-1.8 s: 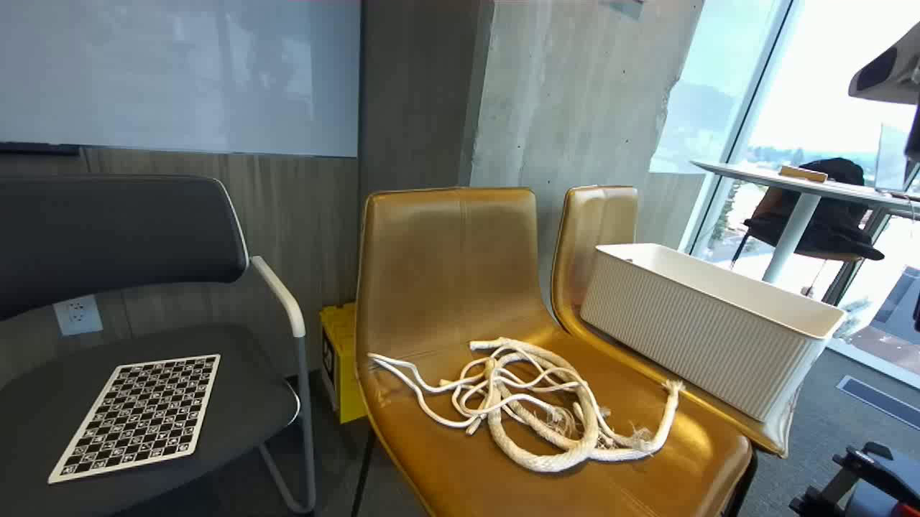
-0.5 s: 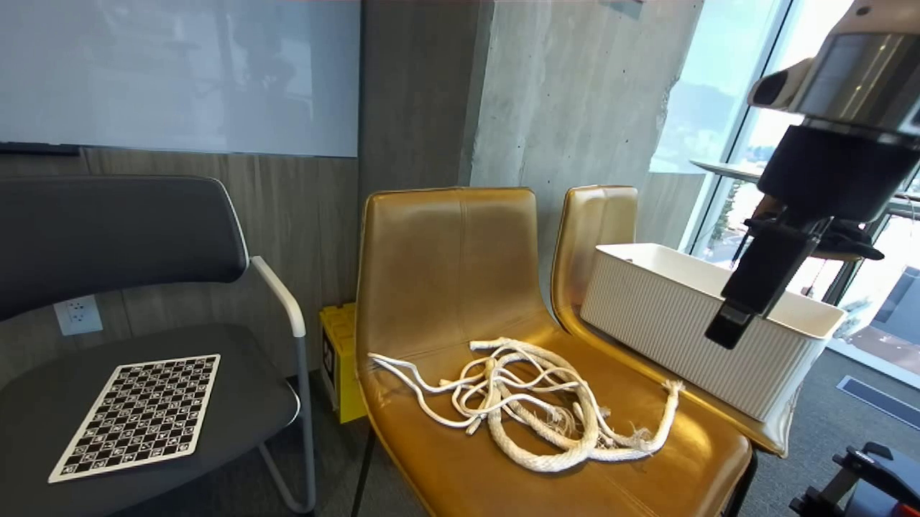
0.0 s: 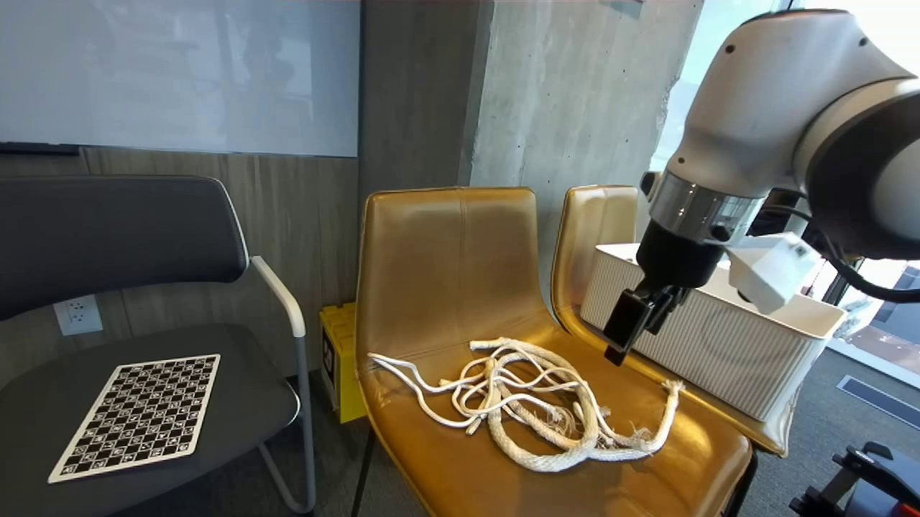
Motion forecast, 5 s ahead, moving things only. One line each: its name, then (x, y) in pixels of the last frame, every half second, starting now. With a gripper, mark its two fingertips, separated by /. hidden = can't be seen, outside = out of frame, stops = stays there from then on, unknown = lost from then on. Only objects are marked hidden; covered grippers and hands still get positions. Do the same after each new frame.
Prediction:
thick twisted rope: (538, 406) (538, 407) (537, 408) (537, 413) (547, 427) (564, 419) (586, 342) (660, 213) (735, 83) (810, 50) (825, 75)
thick white braided rope: (591, 418) (591, 418) (591, 419) (590, 422) (590, 431) stops
long thin white cord: (474, 389) (474, 389) (474, 390) (474, 392) (479, 397) (487, 392) (502, 365) (561, 327) (621, 290) (664, 257) (701, 273)
gripper: (648, 331)/(615, 360) (588, 355)/(552, 378) (572, 387)/(535, 409) (559, 403)/(539, 417) (577, 432)/(577, 432) (608, 411)/(608, 411) (622, 255)/(622, 255) (689, 70)/(689, 70) outside outside outside

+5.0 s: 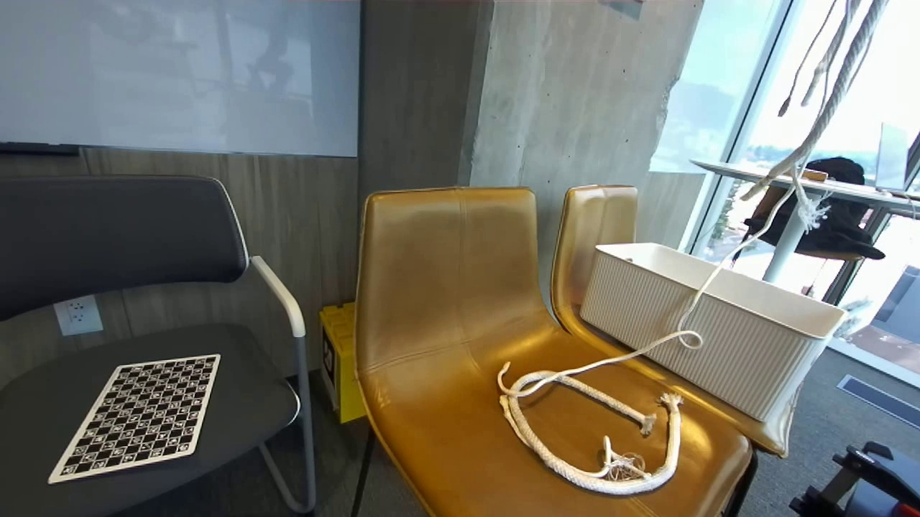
thick twisted rope: (825, 75) (745, 161) (723, 225) hidden hidden hidden hidden hidden hidden hidden hidden
long thin white cord: (701, 273) (669, 287) (656, 306) (639, 336) (628, 353) stops
gripper: outside (761, 87)/(761, 87) (724, 165)/(724, 165) (754, 218)/(750, 219) (784, 209)/(761, 216) (749, 225)/(731, 247) (680, 306)/(674, 343) (599, 378)/(589, 424) (561, 397)/(542, 438) (540, 427)/(516, 466) (533, 436)/(520, 456)

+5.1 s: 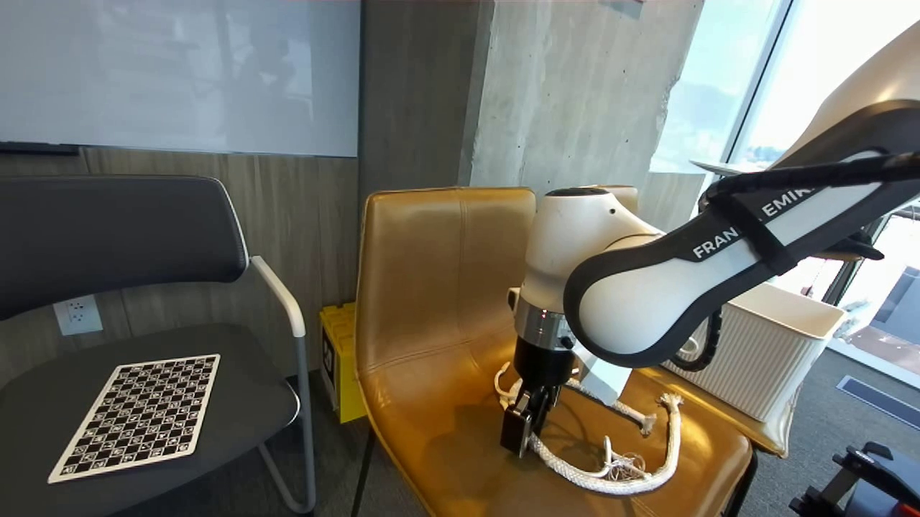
thick white braided rope: (595, 435) (594, 418) (592, 400) (636, 304) (687, 197) (724, 154) (728, 234) (723, 273) hidden hidden hidden
gripper: (533, 437)/(521, 455) (532, 454)/(532, 454) (550, 391)/(550, 391) (609, 234)/(609, 234) (702, 94)/(702, 94) (750, 92)/(750, 92) (754, 182)/(753, 182) (754, 183)/(737, 190) (732, 189)/(721, 212) (655, 245)/(668, 277) (588, 296)/(615, 329)

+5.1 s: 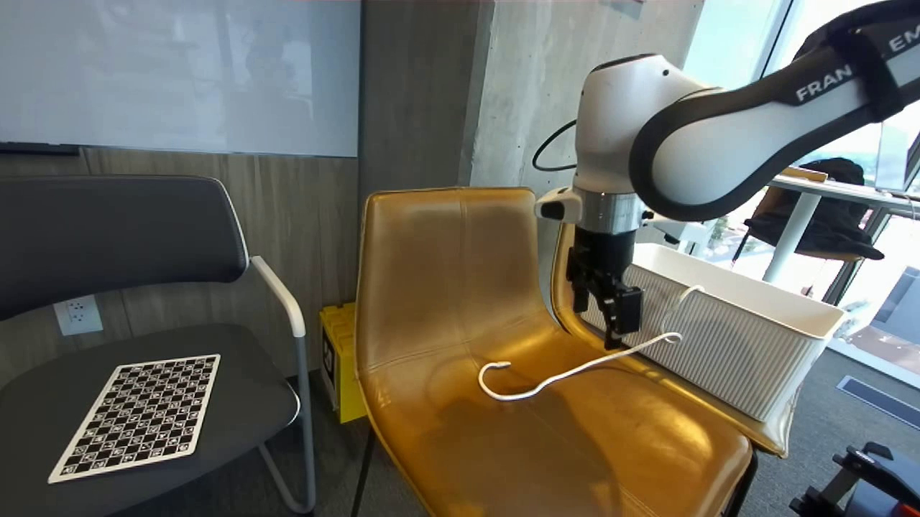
long thin white cord: (611, 352) (611, 352) (611, 352) (611, 352) (611, 352) (612, 350) (607, 322) (672, 281) (737, 239) (796, 204) (768, 248)
gripper: (581, 312)/(611, 346) (555, 328)/(582, 365) (562, 340)/(585, 374) (573, 356)/(591, 386) (585, 378)/(592, 390) (593, 380)/(593, 380) (613, 291)/(613, 291) (684, 184)/(684, 184) (810, 89)/(810, 89) (862, 88)/(862, 88) (804, 165)/(804, 165)

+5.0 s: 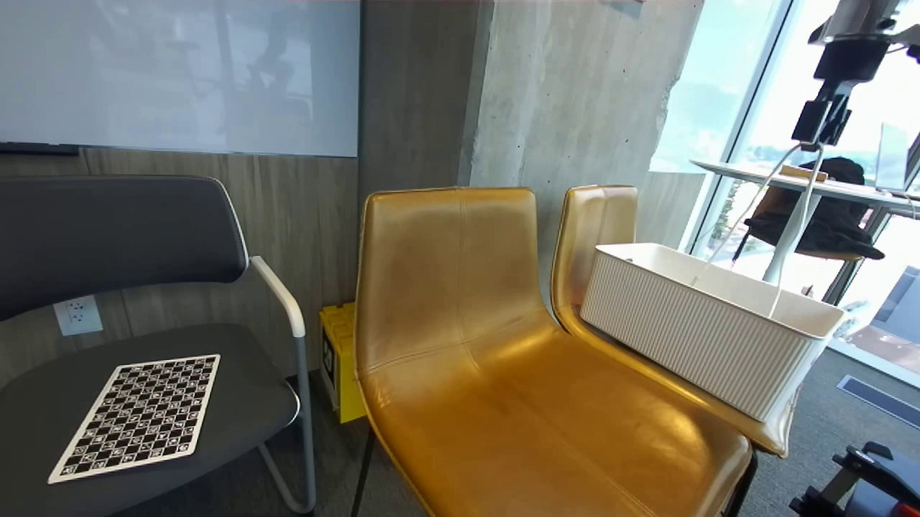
gripper: (804, 165)/(804, 165) (785, 194)/(776, 195) (785, 177)/(773, 175) (786, 180)/(773, 178) (766, 212)/(755, 216) (735, 267)/(728, 277) (719, 303)/(716, 319) (698, 324)/(697, 343) (697, 335)/(697, 349) (699, 345)/(699, 348) (702, 340)/(702, 340)

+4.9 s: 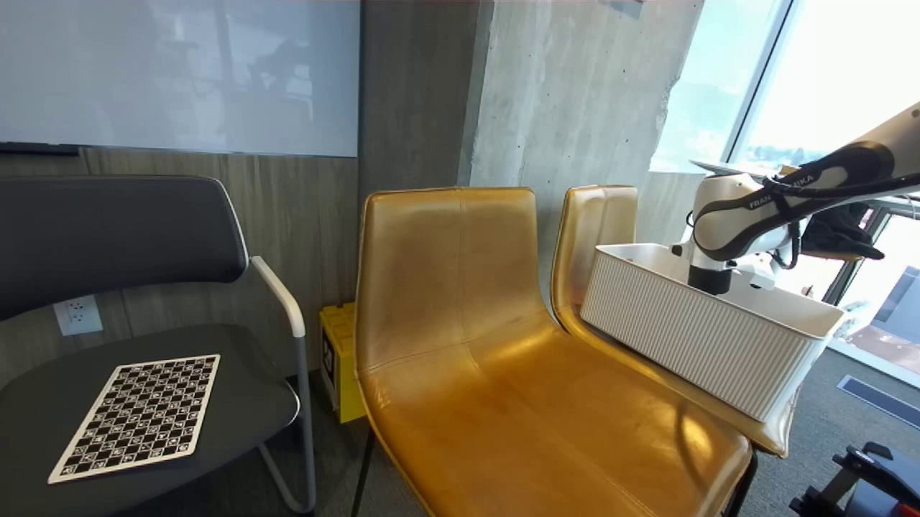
thick twisted rope: hidden (719, 307) (730, 258) (718, 196) (674, 144) (604, 311) (577, 355) stops
long thin white cord: hidden (709, 310) (717, 261) (703, 217) (668, 174) (584, 193) (553, 260) (568, 311) (568, 390) (568, 401) (568, 401)
gripper: (701, 343)/(701, 343) (706, 301)/(706, 301) (724, 220)/(724, 220) (719, 136)/(719, 136) (662, 64)/(662, 64) (558, 40)/(558, 40) (520, 143)/(520, 143) (576, 219)/(576, 220) (611, 234)/(619, 258) (664, 228)/(709, 263) (662, 273)/(711, 303)

